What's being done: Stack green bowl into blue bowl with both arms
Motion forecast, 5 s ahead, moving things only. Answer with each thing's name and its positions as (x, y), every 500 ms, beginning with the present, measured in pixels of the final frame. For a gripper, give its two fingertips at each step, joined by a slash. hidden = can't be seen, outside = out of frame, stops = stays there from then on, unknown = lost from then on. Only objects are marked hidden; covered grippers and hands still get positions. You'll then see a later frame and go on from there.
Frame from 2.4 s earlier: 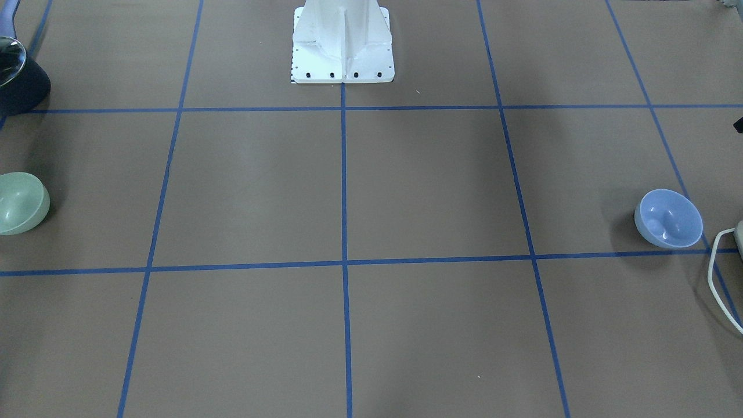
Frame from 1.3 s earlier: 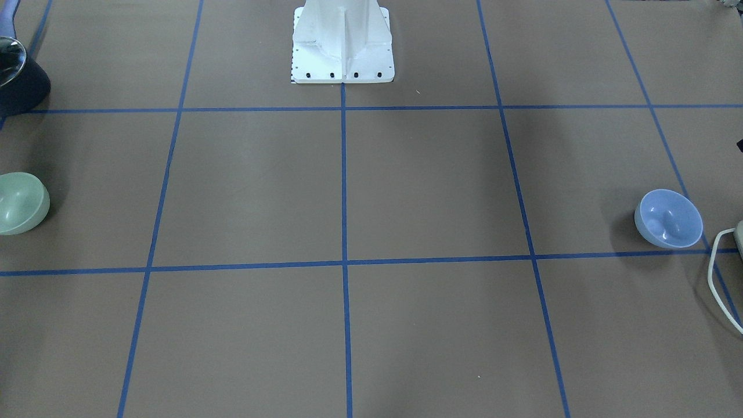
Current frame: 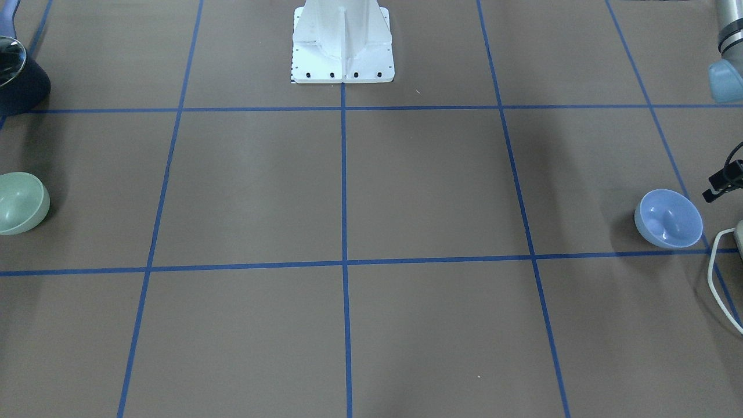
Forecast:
blue bowl: (669, 219) (669, 219) (669, 219) (669, 219) (669, 219) (669, 219) (669, 219) (669, 219) (668, 220) (665, 224) (647, 227)
robot's left gripper: outside/(707, 199) (741, 204)/(701, 204) (735, 215)/(695, 215) (729, 222)/(689, 222) (721, 225)/(681, 224) (722, 230)/(681, 229) (718, 230)/(678, 229) (709, 231)/(678, 230) (701, 232)/(682, 231) (693, 232)/(687, 232) (683, 234)/(681, 233)

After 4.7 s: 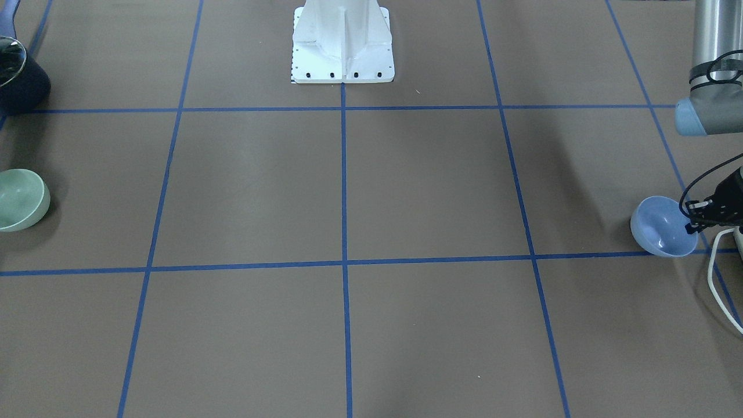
green bowl: (17, 200) (28, 212) (39, 225) (60, 239) (86, 241) (111, 241) (137, 241) (154, 238) (208, 218) (275, 193) (327, 173)
blue bowl: (664, 226) (631, 227) (593, 227) (470, 222) (427, 211) (390, 199) (353, 187) (347, 186) stops
robot's left gripper: (690, 232)/(688, 232) (665, 232)/(663, 232) (629, 231)/(627, 230) (506, 223)/(504, 223) (420, 203)/(418, 203) (389, 190)/(387, 190) (377, 183)/(376, 183) (384, 178)/(372, 179) (437, 159)/(398, 158) (557, 169)/(514, 163) (634, 168)/(590, 158)
robot's right gripper: outside outside (7, 226)/(5, 226) (24, 241)/(22, 241) (61, 244)/(59, 244) (95, 241)/(93, 241) (104, 242)/(102, 242) (113, 241)/(111, 240) (187, 224)/(185, 224) (264, 192)/(262, 192) (303, 170)/(301, 170)

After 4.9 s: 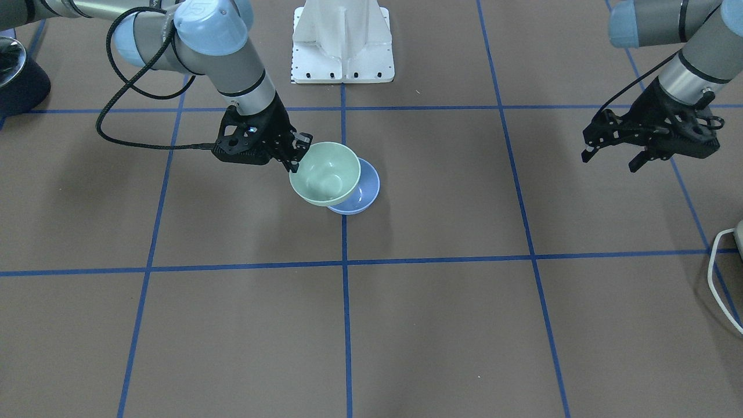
green bowl: (325, 174) (334, 171) (343, 169) (345, 173) (347, 177) stops
robot's left gripper: (623, 170)/(579, 160) (658, 166)/(615, 155) (674, 164)/(630, 152) (678, 162)/(635, 150) (680, 163)/(636, 150) (680, 163)/(637, 151) (680, 163)/(637, 150) (695, 162)/(651, 150) outside/(700, 150) outside/(718, 149) outside/(726, 145)
robot's right gripper: (295, 174)/(294, 174) (316, 165)/(314, 164) (317, 169)/(315, 169) (320, 171)/(318, 171) (325, 180)/(323, 179) (325, 181)/(323, 181) (329, 190)/(298, 188) (269, 221)/(222, 221) (126, 257)/(73, 259) outside outside

